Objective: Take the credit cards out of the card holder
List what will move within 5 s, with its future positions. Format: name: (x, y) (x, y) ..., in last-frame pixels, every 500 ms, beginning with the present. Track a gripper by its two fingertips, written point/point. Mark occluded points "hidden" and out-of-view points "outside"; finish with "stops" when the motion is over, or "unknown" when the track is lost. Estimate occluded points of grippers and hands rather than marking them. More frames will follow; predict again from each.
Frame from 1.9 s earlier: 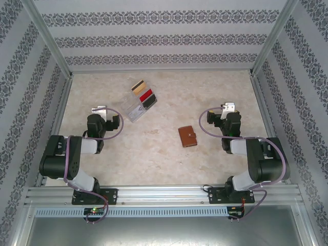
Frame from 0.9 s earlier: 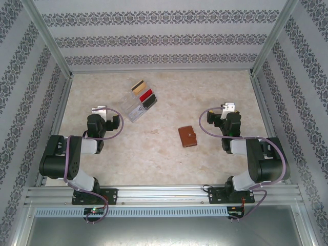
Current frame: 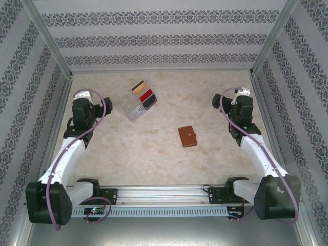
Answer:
brown leather card holder: (188, 136) (188, 136) (188, 136) (180, 135) (171, 134) (165, 133) (165, 132) (167, 131) (169, 130) stops
robot's left gripper: (89, 105)/(107, 100) (104, 108)/(120, 103) (100, 108)/(116, 102) (99, 110)/(115, 103) (126, 120)/(140, 113) (149, 134)/(158, 128) (156, 136)/(162, 131) (163, 133)/(165, 131) (165, 130)/(166, 130) stops
robot's right gripper: (218, 96)/(236, 101) (197, 112)/(212, 118) (189, 133)/(199, 135) (181, 137)/(188, 138) (167, 131)/(176, 132) (170, 128)/(176, 129) (171, 131)/(175, 131) (173, 129)/(177, 129) (170, 125)/(177, 125) (169, 129)/(175, 128) (175, 126)/(177, 126)

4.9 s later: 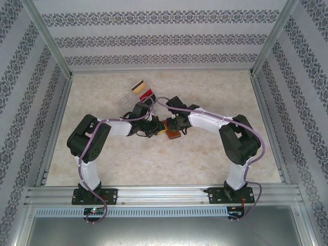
brown leather card holder: (171, 129) (168, 130) (166, 131) (163, 131) (159, 132) (153, 133) (156, 132) (161, 131) stops
robot's left gripper: (166, 130)/(166, 130) (162, 132)/(165, 129) (148, 125)/(160, 119) (129, 116)/(145, 110) (120, 121)/(137, 115) (120, 122)/(137, 116) (134, 127)/(146, 123) (151, 129)/(159, 125) (165, 129)/(172, 126) (167, 129)/(171, 127) (167, 130)/(168, 129)
robot's right gripper: (173, 127)/(175, 126) (180, 125)/(185, 125) (177, 124)/(180, 124) (174, 119)/(175, 119) (162, 125)/(163, 125) (158, 122)/(159, 122) (172, 120)/(173, 120) (181, 123)/(181, 123) (181, 126)/(182, 126) (183, 123)/(186, 124) (176, 127)/(176, 127)

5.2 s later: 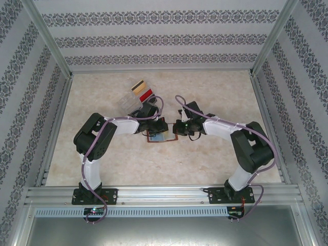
robot's left gripper: (168, 130)/(168, 130) (159, 125)/(163, 124) (152, 130)/(159, 128) (150, 133)/(159, 131) (153, 134)/(158, 133) (163, 130)/(168, 129) (167, 130)/(172, 128) (170, 131)/(171, 130) (167, 129)/(170, 128) (155, 125)/(159, 123) (149, 133)/(155, 131)

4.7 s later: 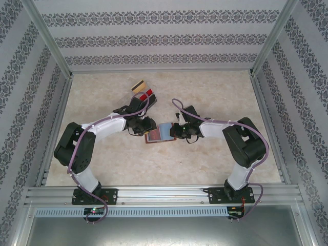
red credit card: (154, 134) (155, 133) (155, 133) (156, 132) (161, 132) (162, 131) (162, 131) (162, 131) (162, 131) (162, 131) (159, 130)
robot's left gripper: (149, 131)/(155, 129) (148, 135)/(155, 132) (148, 135)/(156, 132) (152, 134)/(157, 131) (160, 130)/(165, 127) (161, 130)/(165, 128) (156, 130)/(159, 128) (155, 133)/(159, 131) (156, 133)/(160, 131) (158, 131)/(160, 130) (158, 130)/(158, 130)

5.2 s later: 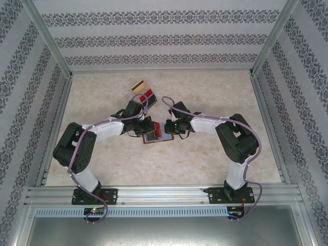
red credit card: (157, 130) (150, 121) (153, 110) (155, 105) (155, 100) (154, 101) (146, 97) stops
robot's left gripper: (154, 129)/(155, 129) (147, 121)/(147, 121) (149, 110)/(149, 110) (149, 108)/(150, 106) (153, 107)/(154, 104) (153, 105)/(153, 105) (143, 102)/(143, 102) (140, 98)/(141, 98) (141, 95)/(141, 95) stops
robot's right gripper: (166, 130)/(168, 131) (160, 116)/(166, 117) (154, 107)/(158, 110) (153, 100)/(153, 101) (155, 96)/(155, 96) (159, 98)/(161, 101) (168, 111)/(179, 115) (180, 112)/(194, 114) (181, 110)/(192, 117) stops

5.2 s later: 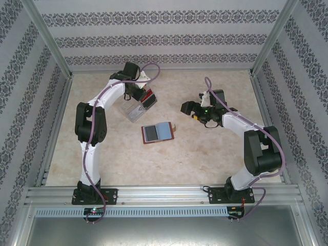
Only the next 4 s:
robot's left gripper: (141, 95)/(143, 96) (139, 93)/(144, 96) (111, 103)/(130, 104) (106, 116)/(125, 114) (115, 121)/(132, 119) (130, 127)/(142, 123) (147, 130)/(153, 129) (151, 128)/(153, 128) (152, 129)/(153, 129)
robot's right gripper: (181, 110)/(192, 116) (181, 111)/(192, 117) (156, 126)/(167, 125) (151, 128)/(158, 129) (159, 126)/(166, 128) (160, 125)/(165, 127) (161, 128)/(164, 129) stops

